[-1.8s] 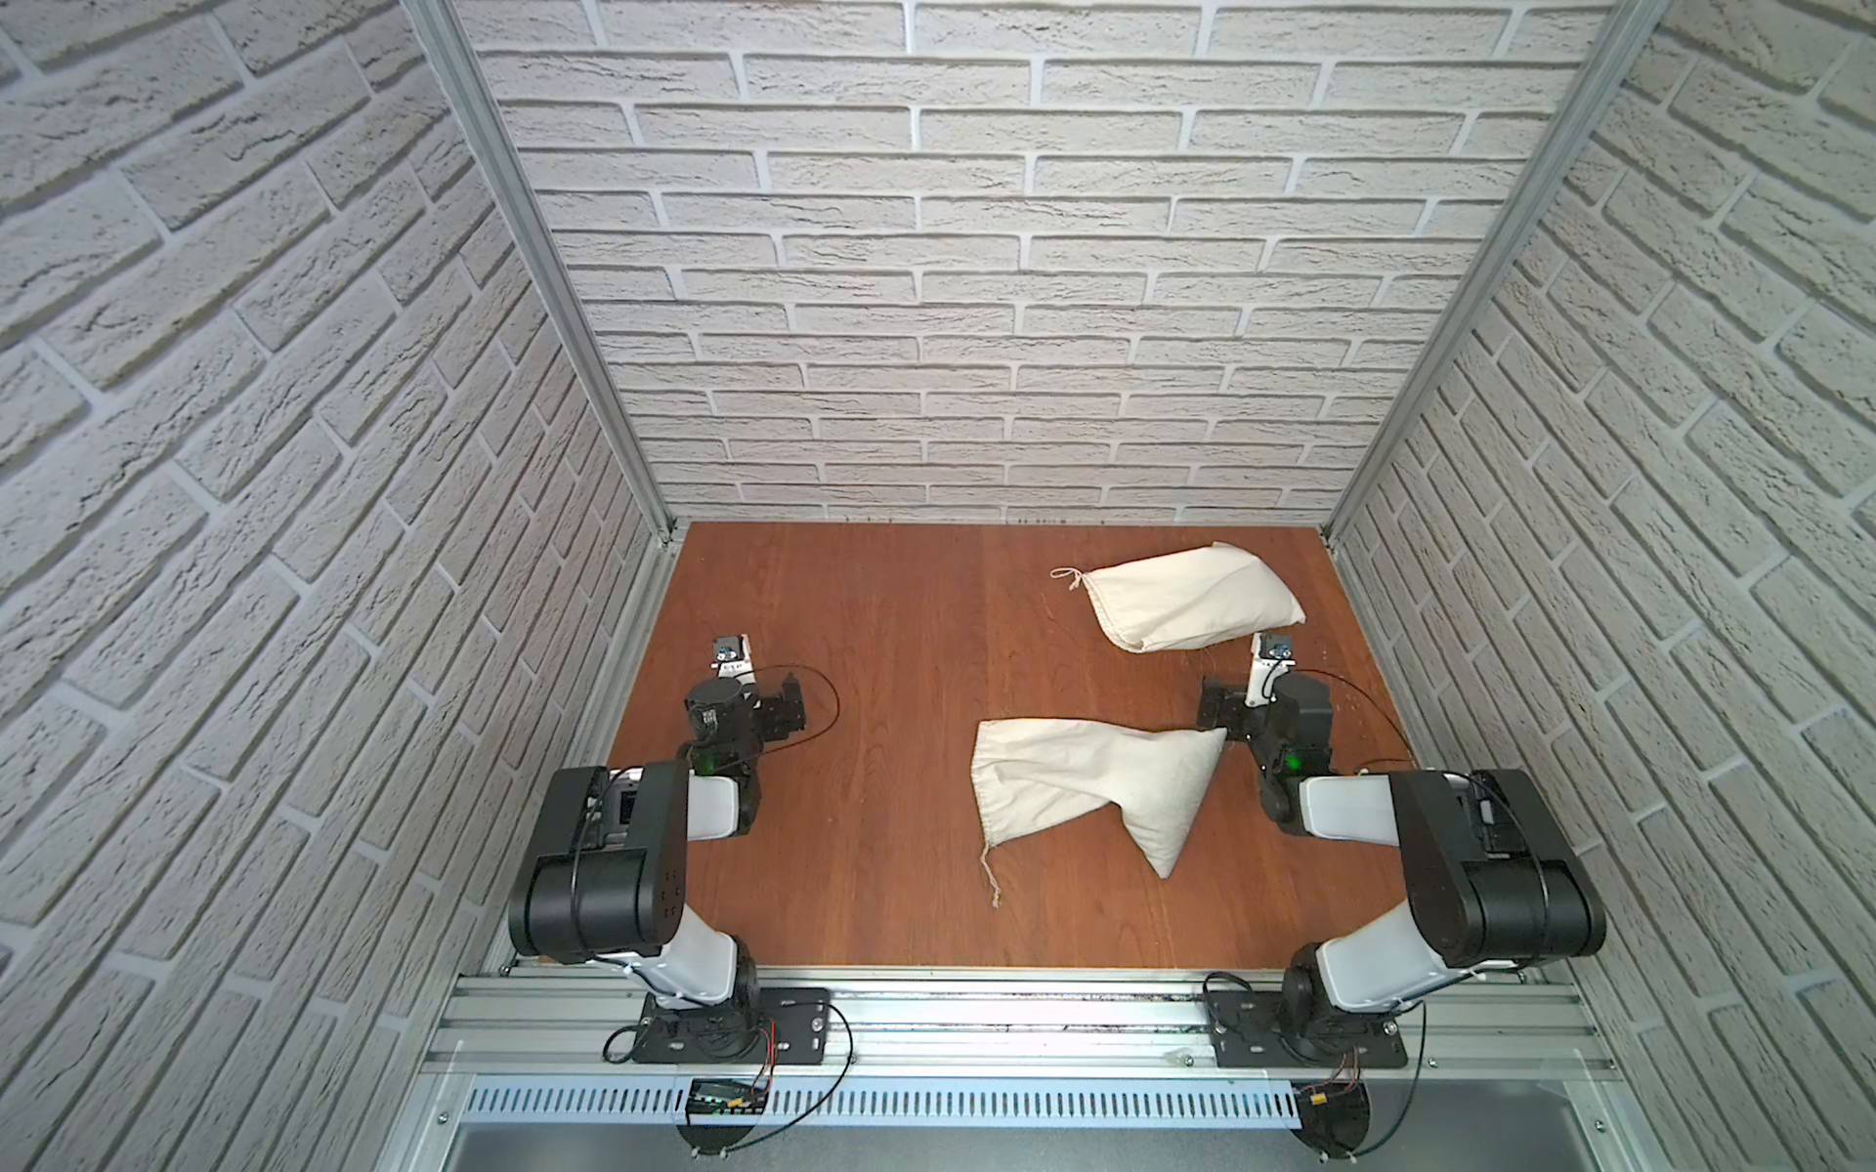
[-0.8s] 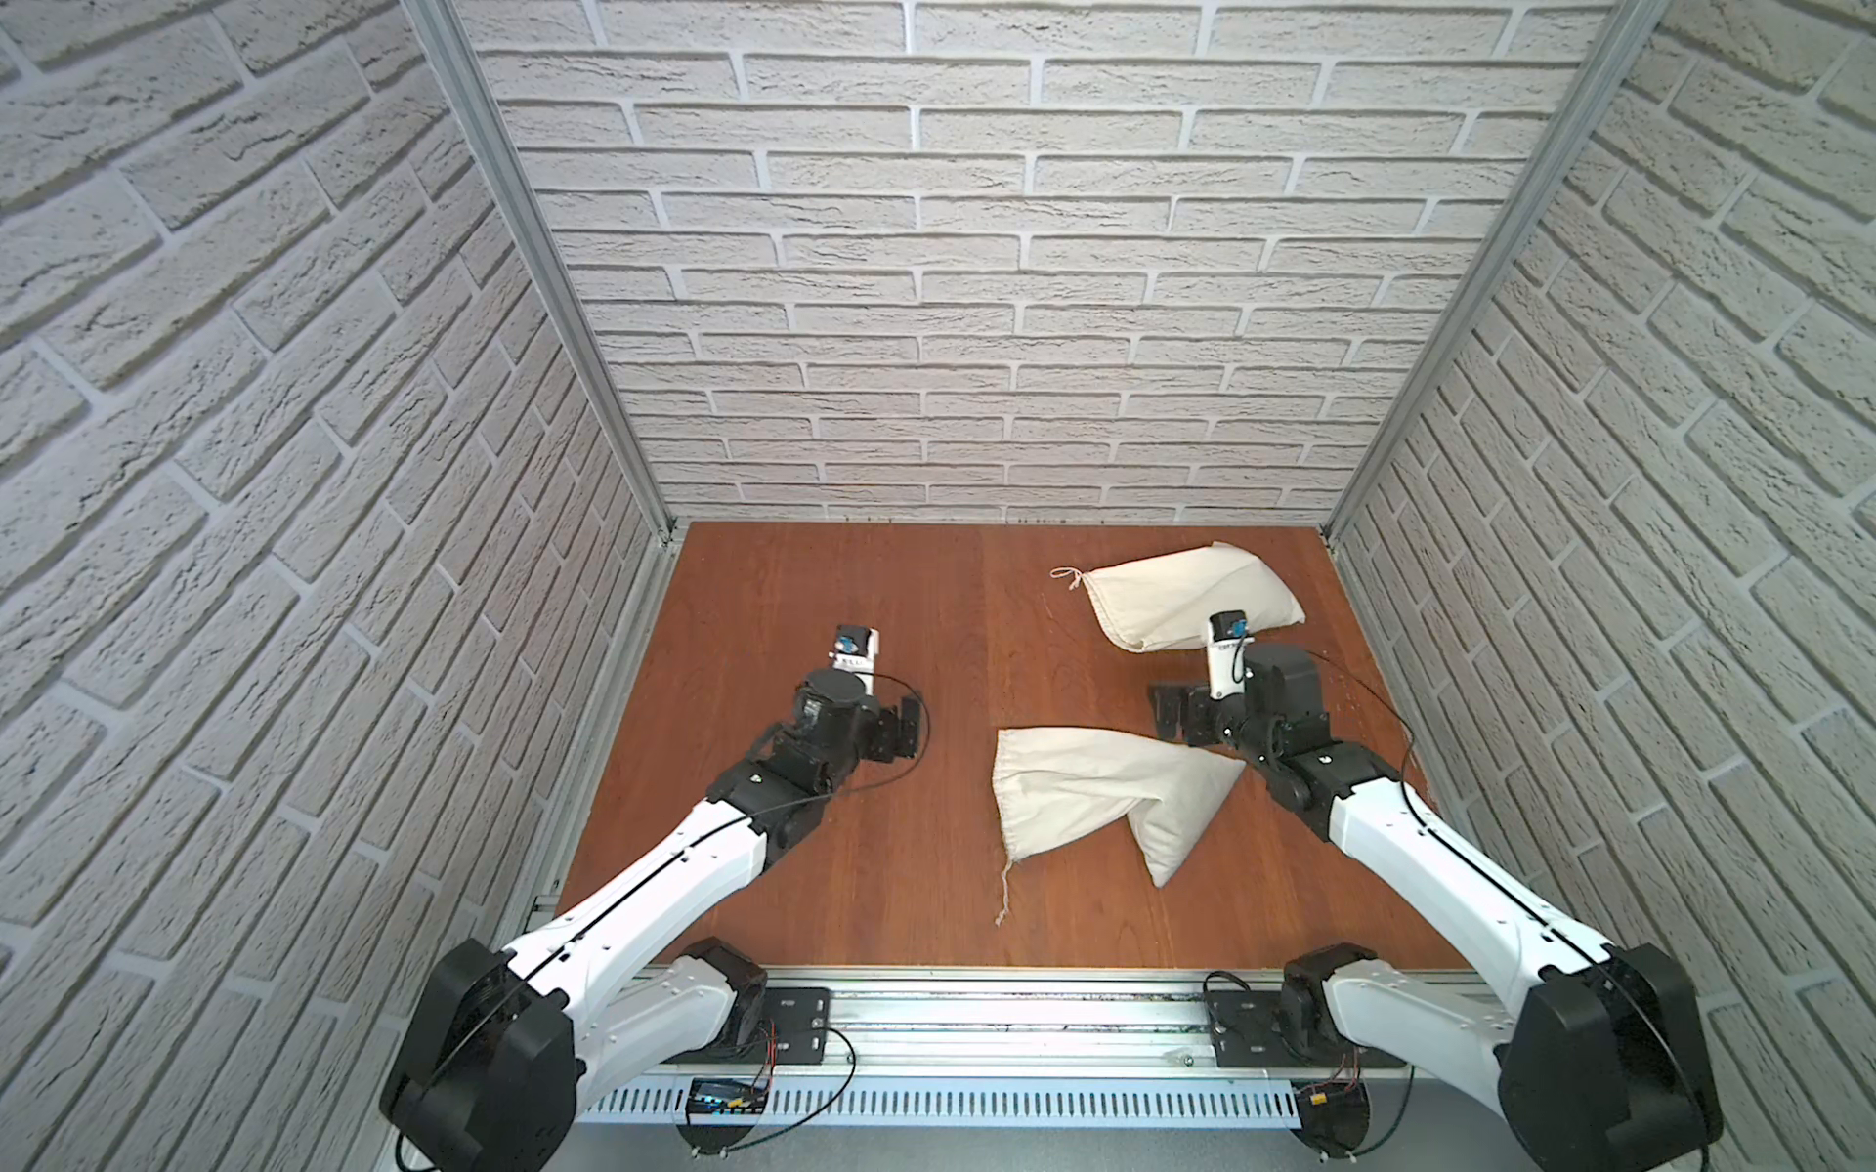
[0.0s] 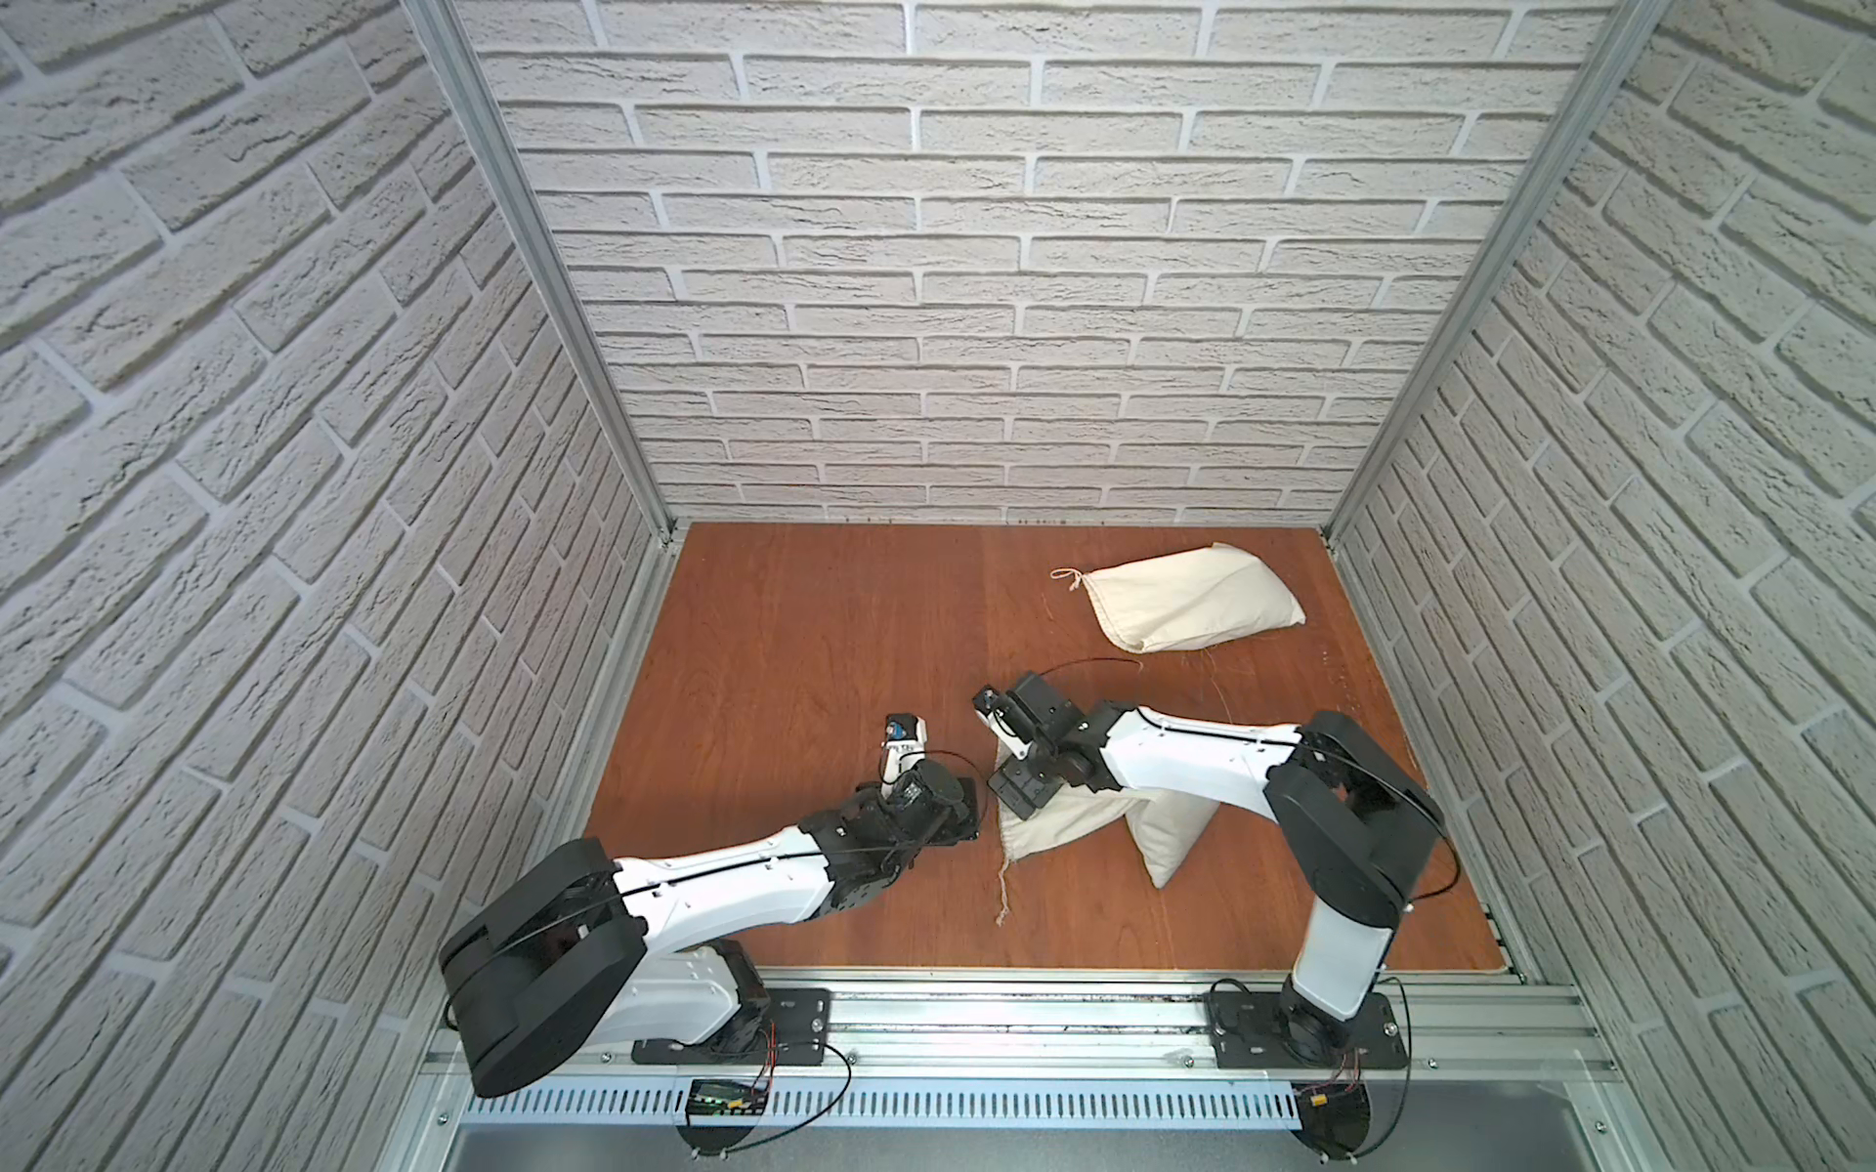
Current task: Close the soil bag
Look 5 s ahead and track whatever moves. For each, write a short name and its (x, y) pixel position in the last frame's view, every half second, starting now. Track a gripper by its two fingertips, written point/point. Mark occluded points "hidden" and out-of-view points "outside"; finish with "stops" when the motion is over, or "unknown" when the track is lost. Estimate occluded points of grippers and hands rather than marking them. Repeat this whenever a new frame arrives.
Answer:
cream cloth drawstring bag: (1114, 791) (1135, 782) (1145, 779) (1148, 778) (1130, 769) (1111, 747) (1104, 739) (1099, 738) (1096, 735) (1085, 717) (1064, 684)
robot's left gripper: (905, 787)/(972, 782) (923, 793)/(979, 793) (970, 793)/(1000, 796) (982, 802)/(984, 802) (962, 714)/(963, 714) (998, 628)/(1000, 628) (999, 631)/(1000, 632) (996, 630)/(998, 630) (1009, 619)/(1011, 619) (940, 585)/(942, 586) (930, 557)/(932, 558)
robot's right gripper: (1005, 783)/(1050, 735) (1008, 736)/(1016, 731) (1011, 729)/(1014, 726) (1021, 724)/(1024, 722) (1033, 701)/(1055, 691) (1017, 666)/(1047, 637) (1000, 634)/(1016, 614) (997, 640)/(1010, 622) (996, 631)/(1003, 620) (1047, 594)/(1056, 587) (1041, 600)/(1058, 586)

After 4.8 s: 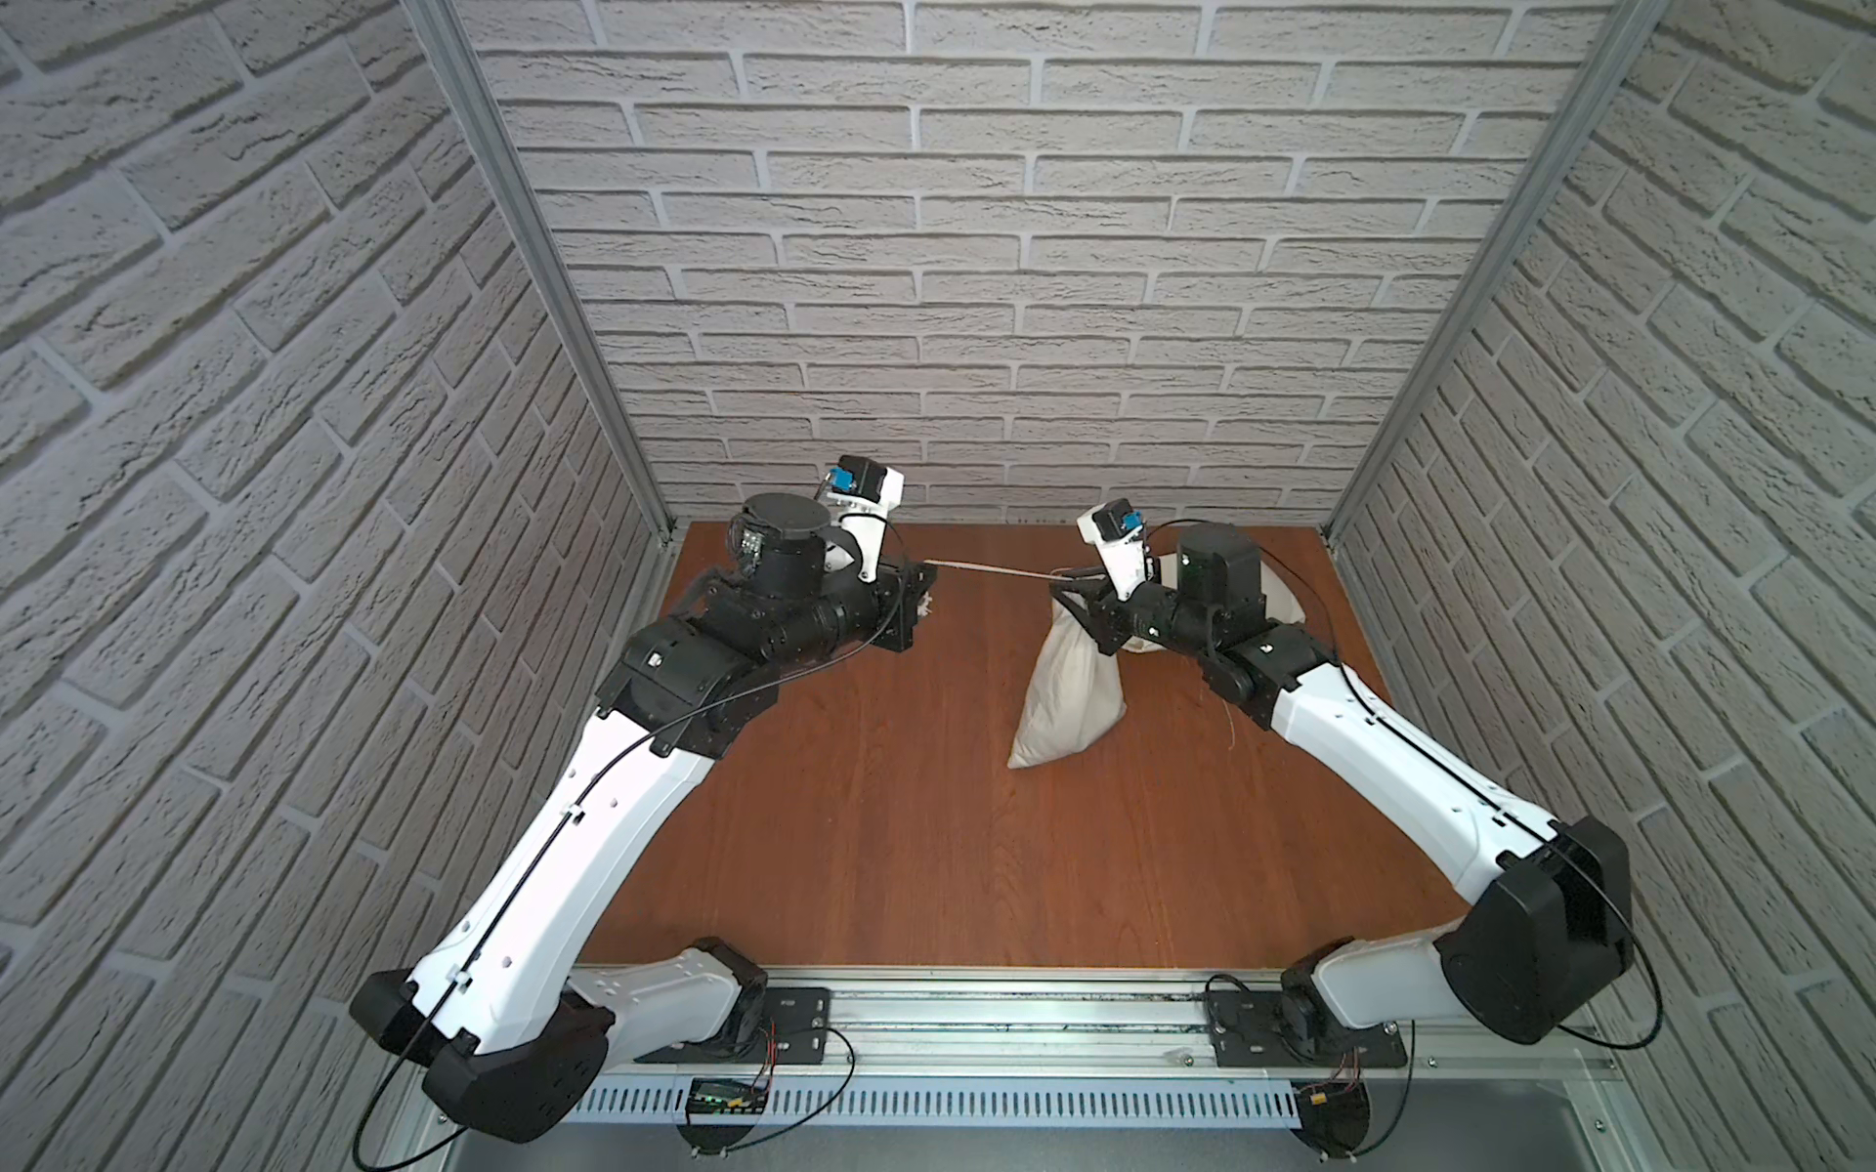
cream cloth drawstring bag: (1070, 686) (1052, 680) (1047, 676) (1049, 674) (1038, 656) (1012, 637) (1014, 659) (996, 690) (936, 711) (898, 716) (876, 721)
robot's left gripper: (925, 570)/(927, 570) (955, 538)/(957, 538) (955, 527)/(956, 527) (955, 526)/(956, 526) (930, 543)/(931, 543) (873, 524)/(874, 524) (858, 496)/(860, 496) (835, 553)/(837, 553) (749, 623)/(751, 622) (693, 770)/(701, 761) (628, 757)/(689, 695)
robot's right gripper: (1055, 586)/(1067, 577) (1005, 590)/(1031, 564) (969, 582)/(996, 545) (985, 573)/(992, 564) (1025, 552)/(1028, 548) (1030, 535)/(1034, 530) (1033, 525)/(1038, 520) (981, 606)/(985, 601) (940, 644)/(962, 620) (1056, 623)/(1110, 592) (1074, 608)/(1125, 575)

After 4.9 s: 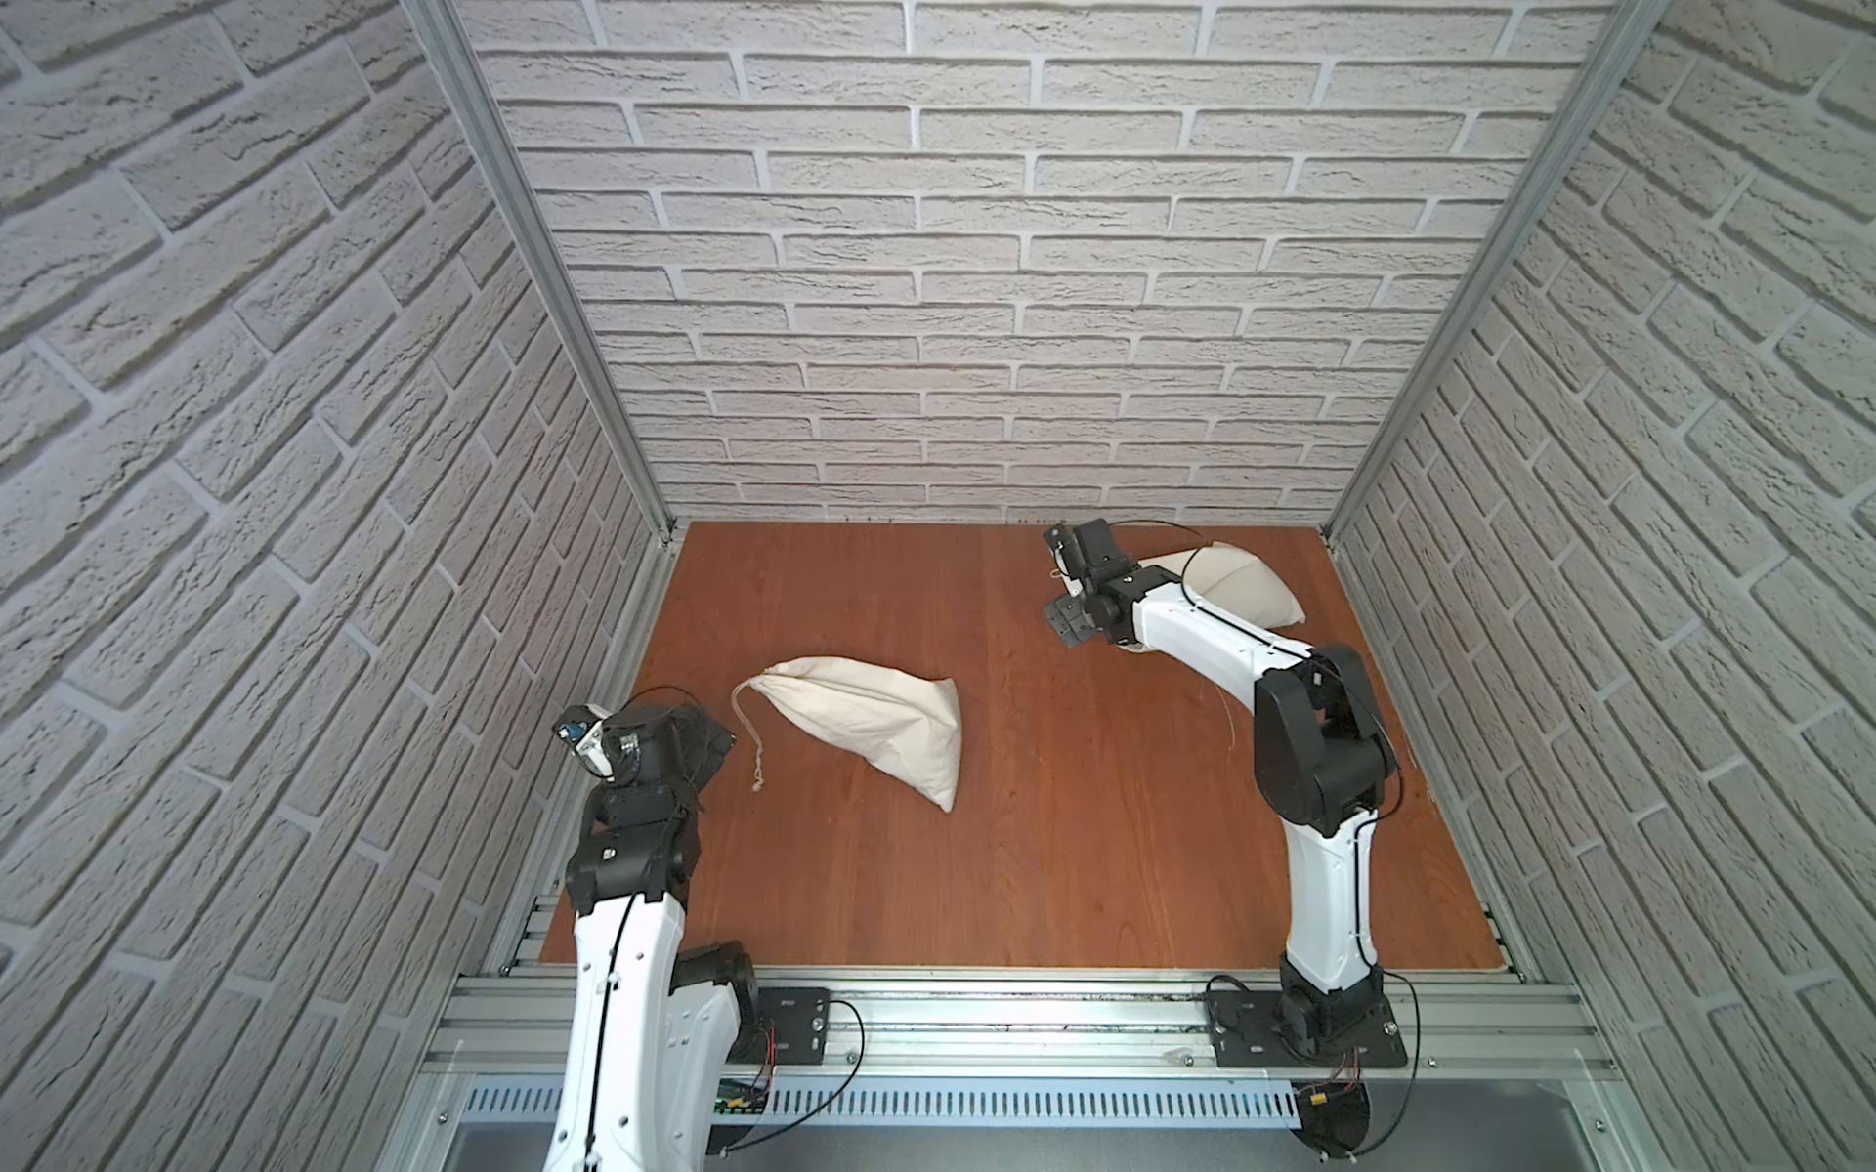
cream cloth drawstring bag: (1193, 598) (1202, 601) (1188, 644) (1171, 680) (1169, 685) (1161, 680) (1139, 691) (1133, 689) (1110, 670) (1016, 641) (1023, 623)
robot's left gripper: (641, 782)/(695, 718) (707, 699)/(781, 671) (937, 701)/(1006, 725) (1031, 717)/(1080, 747) (1058, 690)/(1083, 705) (1038, 672)/(1039, 672) (1026, 651)/(1027, 652) (1022, 654)/(1023, 654) (940, 581)/(941, 582) (885, 545)/(886, 545) (859, 520)/(860, 520)
robot's right gripper: (1068, 612)/(1121, 578) (1115, 614)/(1122, 609) (1121, 662)/(1123, 661) (1095, 710)/(1097, 709) (1095, 713)/(1097, 712) (1092, 705)/(1105, 699) (1031, 677)/(1062, 650) (1024, 656)/(1036, 644) (1052, 609)/(1058, 604) (1064, 535)/(1070, 530) (1031, 515)/(1037, 509)

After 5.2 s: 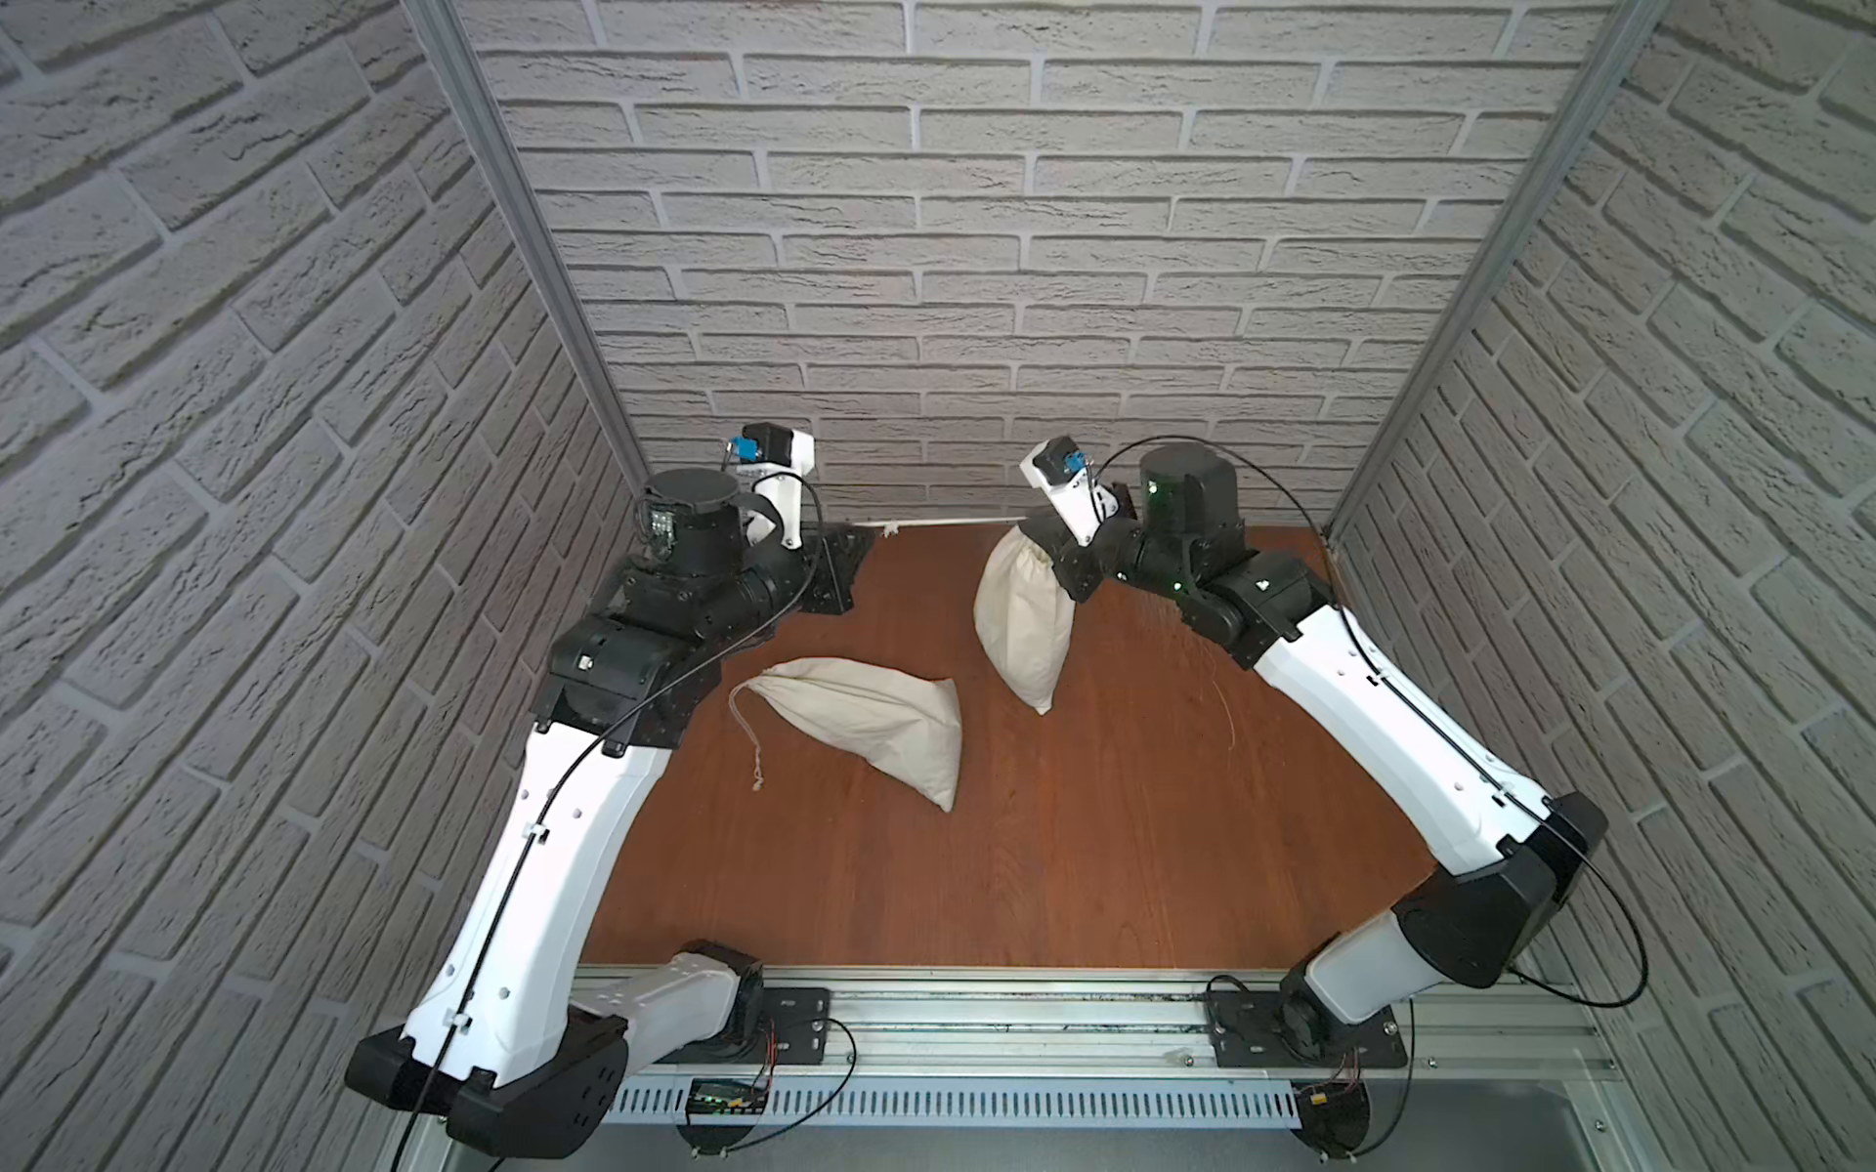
cream cloth drawstring bag: (1026, 615) (986, 668) (970, 674) (970, 674) (996, 666) stops
robot's left gripper: (859, 537)/(861, 537) (854, 637)/(855, 637) (830, 660)/(831, 659) (820, 658)/(821, 658) (827, 693)/(828, 693) (856, 714)/(857, 714) (855, 714)/(857, 714) (855, 713)/(856, 713) (840, 709)/(842, 709) (804, 724)/(805, 724) (812, 699)/(813, 699)
robot's right gripper: (1033, 526)/(1039, 520) (1053, 635)/(1061, 628) (1181, 597)/(1192, 594) (979, 729)/(1020, 676) (1025, 653)/(1029, 649) (1016, 696)/(1047, 657) (957, 757)/(982, 705) (941, 744)/(955, 709) (960, 720)/(961, 718) (985, 703)/(987, 698) (920, 733)/(939, 689)

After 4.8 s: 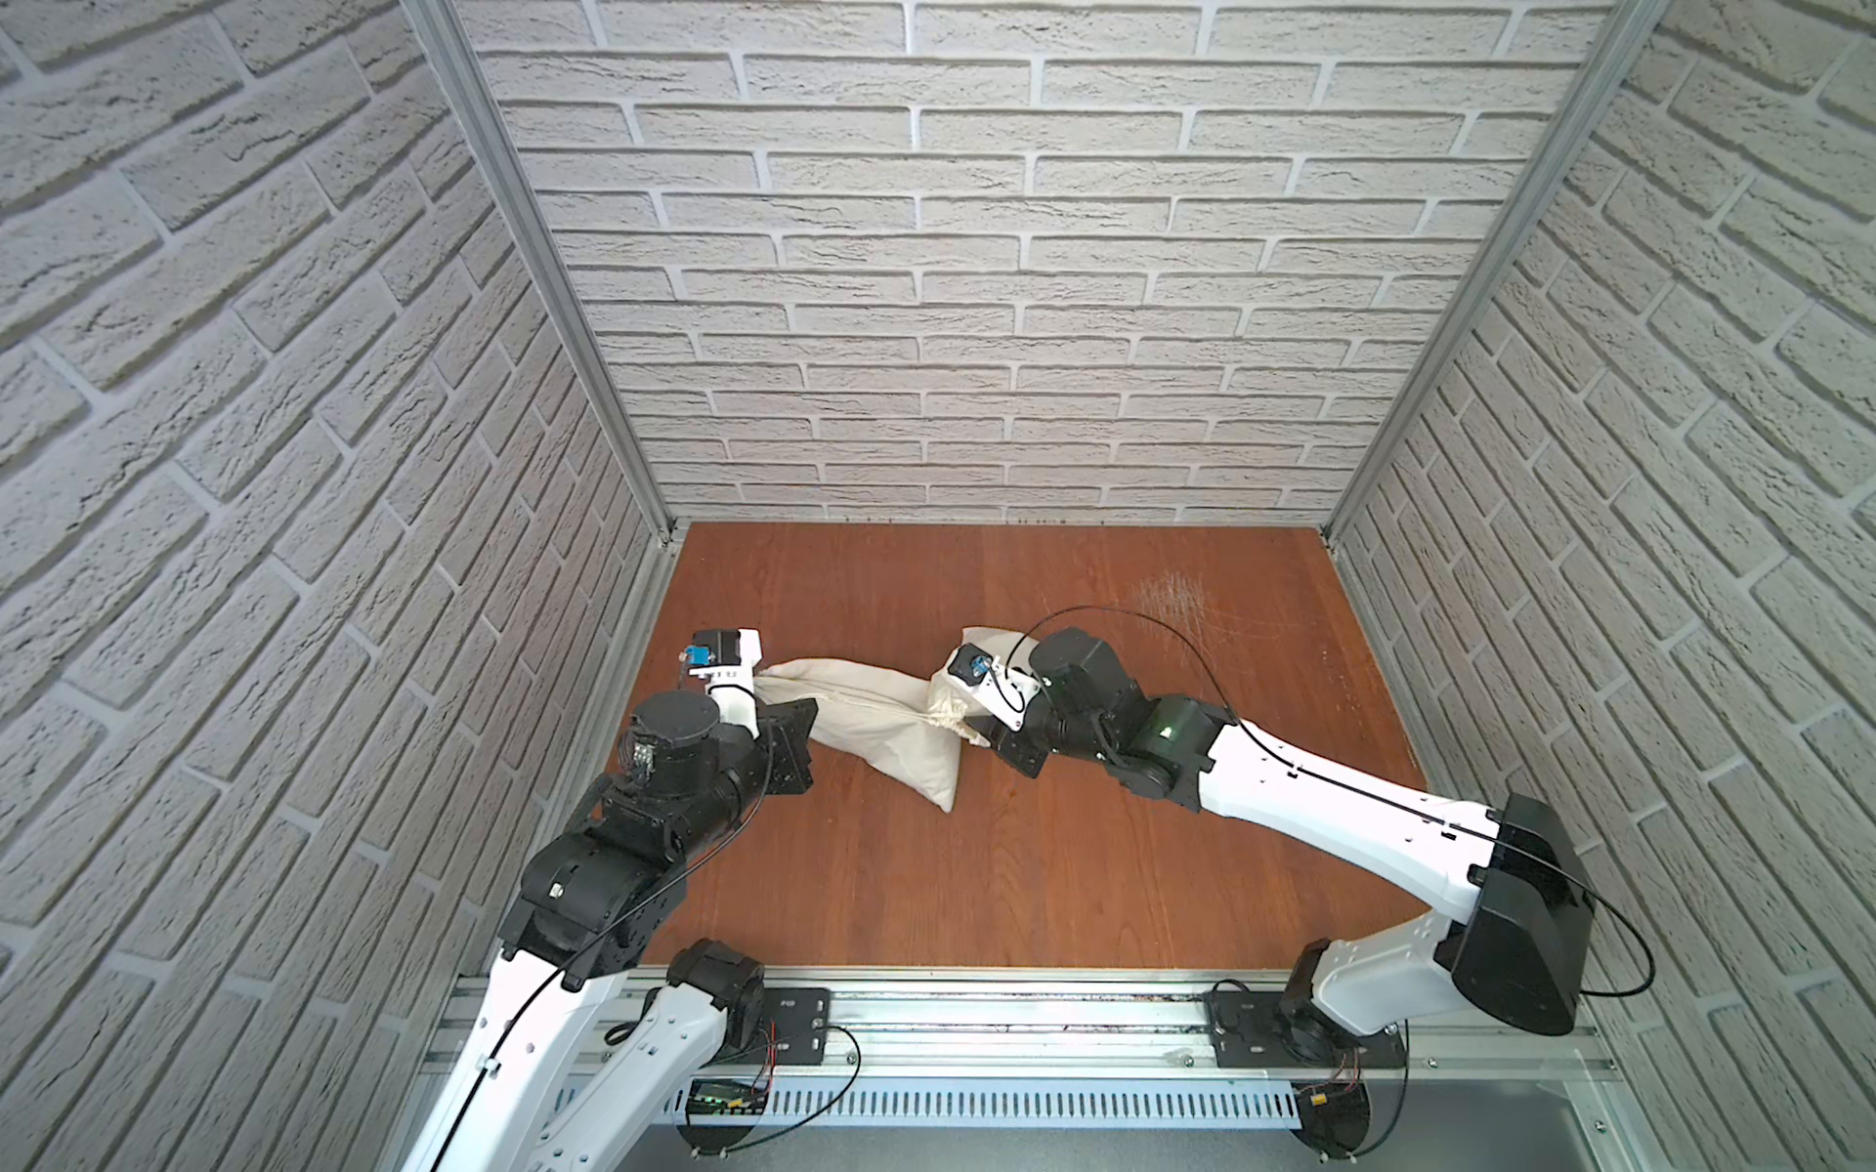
cream cloth drawstring bag: (876, 721) (876, 721) (876, 721) (869, 729) (850, 750) stops
cream cloth drawstring bag: (997, 680) (1001, 680) (1003, 680) (989, 690) (948, 716) (942, 720) (948, 716) (966, 707) (955, 721) stops
robot's left gripper: (812, 705)/(813, 704) (810, 699)/(812, 699) (807, 700)/(809, 699) (801, 699)/(803, 699) (765, 650)/(766, 650) (790, 659)/(792, 659) (797, 669)/(799, 669) (845, 684)/(846, 684) (825, 660)/(826, 660) (817, 659)/(818, 659) (796, 673)/(797, 673)
robot's right gripper: (965, 720)/(979, 694) (892, 739)/(907, 700) (909, 706)/(912, 701) (964, 677)/(972, 665) (1132, 640)/(1133, 639) (952, 749)/(981, 691) (991, 694)/(993, 692) (1006, 686)/(1027, 656) (898, 737)/(923, 673) (850, 737)/(861, 703) (876, 686)/(878, 684)

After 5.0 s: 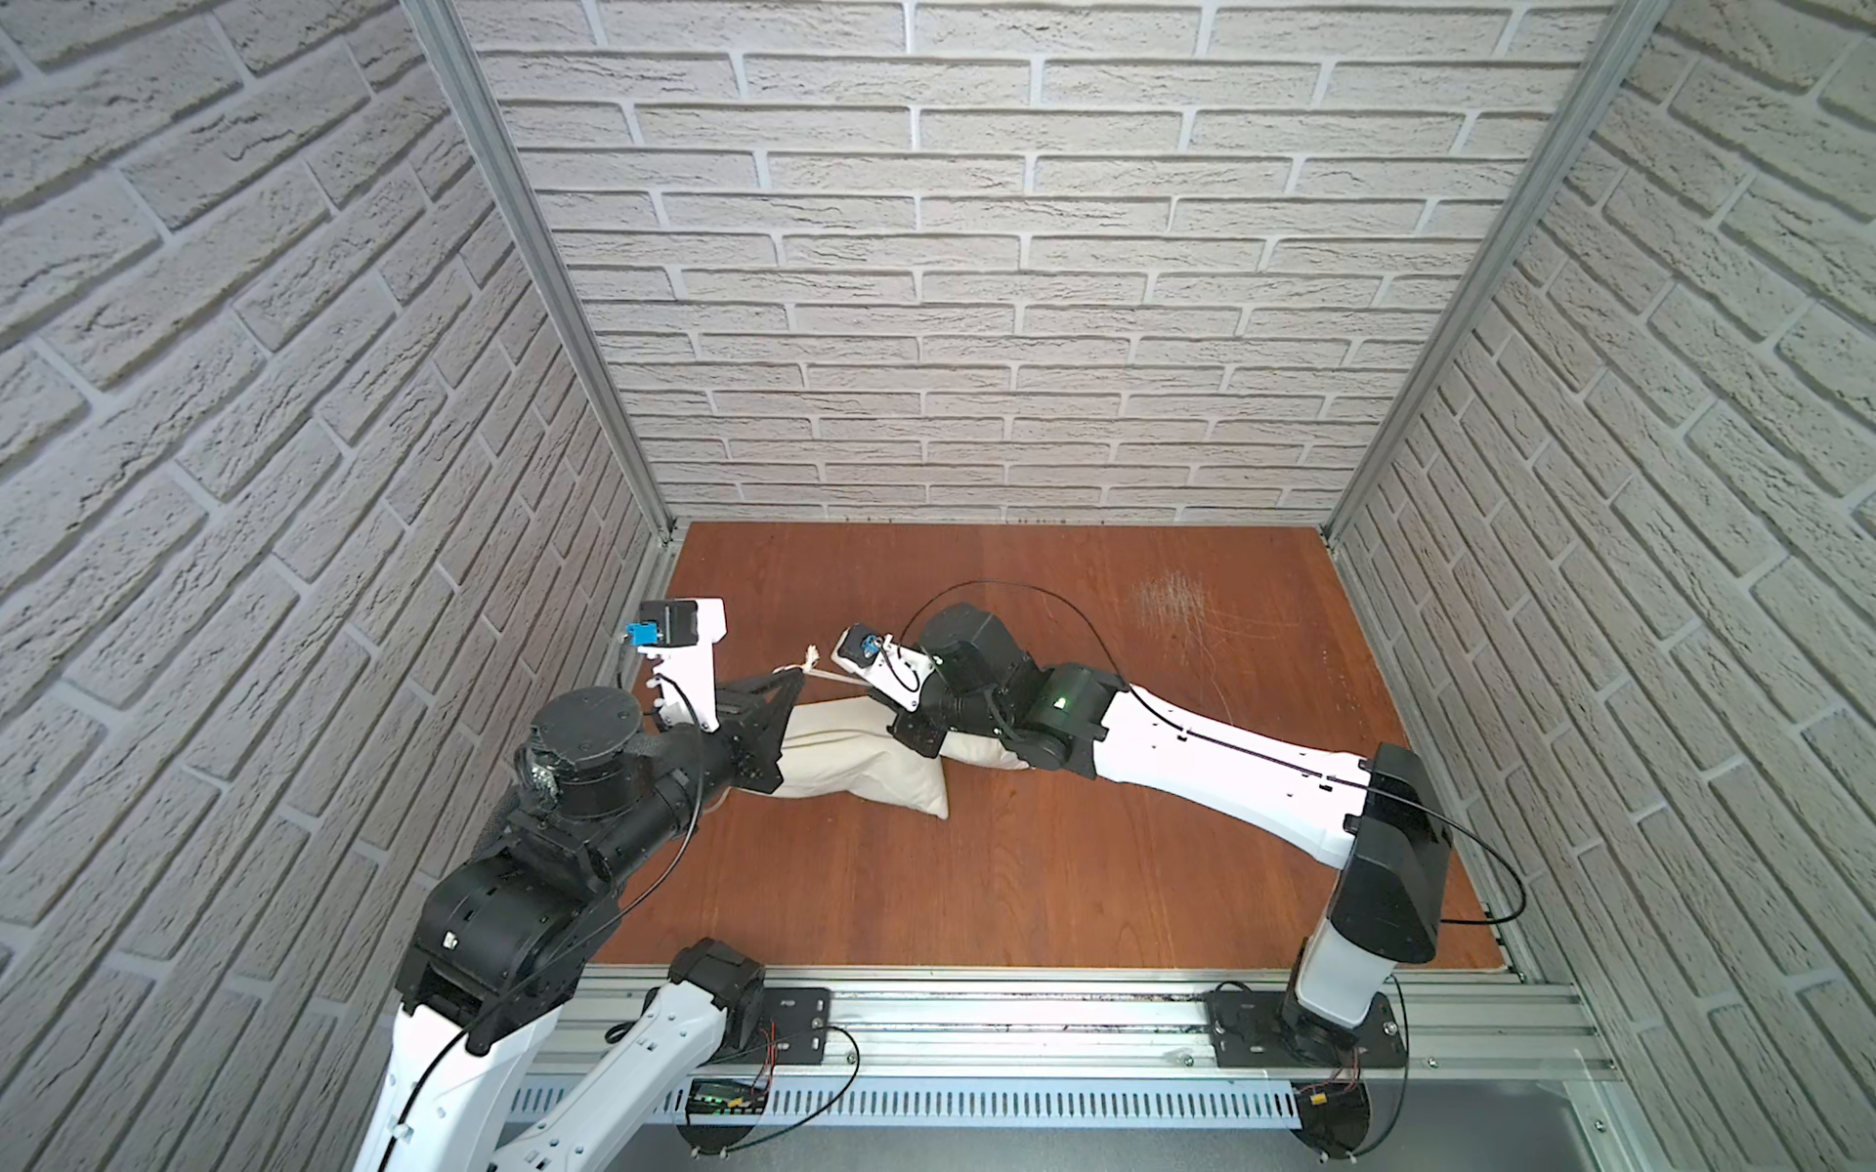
cream cloth drawstring bag: (850, 750) (850, 750) (850, 750) (850, 750) (850, 750) (850, 750) (850, 750) (866, 756) (912, 791) stops
cream cloth drawstring bag: (953, 721) (988, 665) (996, 641) (1000, 649) (993, 656) (995, 658) (1030, 665) stops
robot's left gripper: (796, 673)/(797, 673) (822, 625)/(823, 626) (850, 637)/(852, 637) (844, 563)/(845, 563) (841, 645)/(842, 644) (798, 649)/(799, 649) (792, 725)/(793, 725) (827, 781)/(837, 778) (925, 748)/(987, 746) (711, 695)/(773, 651) (683, 739)/(752, 711)
robot's right gripper: (876, 686)/(878, 684) (977, 550)/(979, 547) (995, 598)/(998, 594) (1014, 484)/(1016, 481) (998, 615)/(1004, 607) (1040, 612)/(1050, 604) (1094, 648)/(1108, 640) (1150, 669)/(1215, 657) (1234, 687)/(1307, 706) (1249, 692)/(1319, 717) (1212, 677)/(1279, 686)

